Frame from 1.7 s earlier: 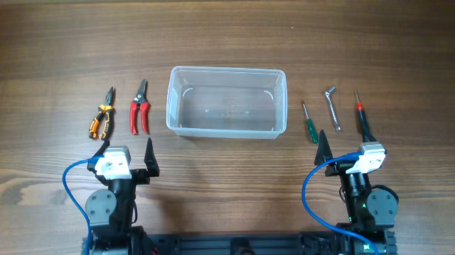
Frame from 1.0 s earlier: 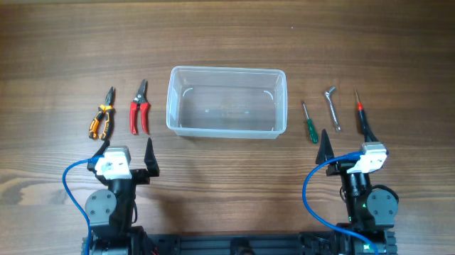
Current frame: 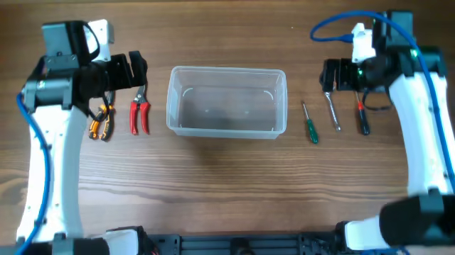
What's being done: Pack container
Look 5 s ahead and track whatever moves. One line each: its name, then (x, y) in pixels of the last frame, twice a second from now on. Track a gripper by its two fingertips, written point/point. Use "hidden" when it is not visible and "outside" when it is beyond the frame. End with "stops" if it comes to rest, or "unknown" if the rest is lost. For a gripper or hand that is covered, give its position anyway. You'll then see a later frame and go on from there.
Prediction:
red-handled snips: (140, 108) (140, 108) (140, 108) (139, 108) (137, 77) (203, 61) (225, 101) (218, 108) stops
left gripper: (122, 55)/(136, 52) (125, 74)/(141, 72) (128, 93)/(146, 93) (131, 108)/(149, 108) (131, 83)/(144, 82) (192, 68)/(202, 75) (216, 100)/(222, 111) (206, 79)/(216, 90) (124, 93)/(141, 95) (96, 113)/(115, 116) (96, 117)/(114, 120)

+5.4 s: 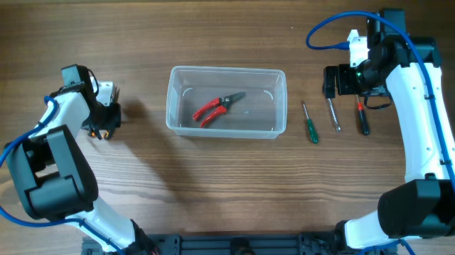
orange and black pliers: (106, 115) (114, 43) (240, 110) (237, 116) (234, 121) (232, 125) stops
silver L-shaped socket wrench: (332, 108) (332, 108) (332, 108) (332, 108) (332, 108) (332, 108) (334, 109) (336, 109) (334, 110) (333, 110) (342, 68)
left gripper: (98, 117)/(114, 120) (108, 52)/(124, 57) (229, 108)/(233, 120) (171, 79)/(179, 86) (112, 50)/(125, 52) (73, 33)/(88, 31) stops
right gripper: (328, 87)/(341, 85) (328, 85)/(341, 83) (328, 84)/(341, 82) (326, 94)/(340, 92) (325, 103)/(339, 101) (322, 108)/(337, 106) (325, 109)/(338, 107) (330, 108)/(340, 107) (320, 109)/(336, 108) (329, 108)/(337, 108) (338, 68)/(346, 67)

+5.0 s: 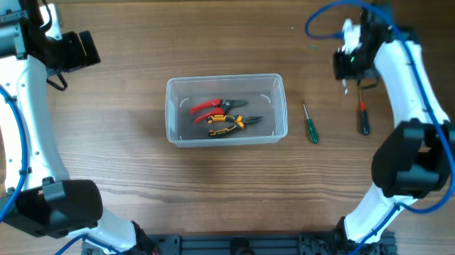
silver L-shaped socket wrench: (342, 68) (228, 90) (227, 104) stops
green-handled screwdriver: (310, 124) (310, 124) hidden hidden (310, 124) (310, 124) (310, 124) (310, 124) (311, 124) (311, 124) (310, 114)
right gripper: (338, 68)/(346, 67) (247, 96)/(248, 89) (237, 108)/(238, 101) (249, 107)/(254, 99) (311, 94)/(323, 91) (304, 127)/(317, 124) (307, 125)/(319, 124) (308, 128)/(316, 125) (309, 128)/(316, 125) (309, 127)/(317, 124) (308, 116)/(315, 113)

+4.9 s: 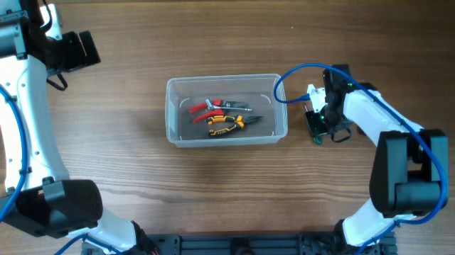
green-handled screwdriver: (313, 125) (298, 70) (239, 104) (233, 110) stops
black and red screwdriver: (363, 115) (363, 115) (363, 115) (363, 115) (363, 115) (363, 115) (361, 115) (357, 112) (279, 105) (225, 105) (222, 113)
right gripper: (310, 126)/(317, 123) (298, 77)/(306, 73) (246, 108)/(247, 101) (253, 109)/(257, 100) (321, 81)/(333, 78) (359, 108)/(372, 107) (354, 115)/(366, 115) (353, 111)/(362, 111) (282, 109)/(287, 105) (232, 112)/(235, 105) (241, 108)/(248, 102)

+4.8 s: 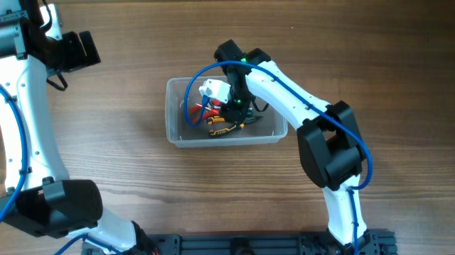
left gripper: (73, 33)/(88, 31) (73, 33)/(88, 31) (73, 33)/(88, 31) (73, 33)/(88, 31) (73, 33)/(88, 31) (73, 33)/(88, 31) (73, 33)/(88, 31) (77, 40)/(94, 39) (94, 78)/(122, 81) (111, 117)/(150, 123) (123, 136)/(164, 143)
right gripper: (227, 120)/(232, 112) (261, 91)/(273, 87) (294, 62)/(315, 61) (324, 80)/(357, 80) (345, 119)/(390, 121) (338, 123)/(376, 128) (333, 125)/(373, 129) (329, 127)/(370, 129) stops

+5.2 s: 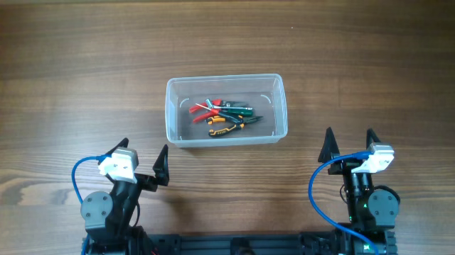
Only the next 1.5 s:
left gripper: (127, 138)/(166, 145) (100, 145)/(142, 138) stops

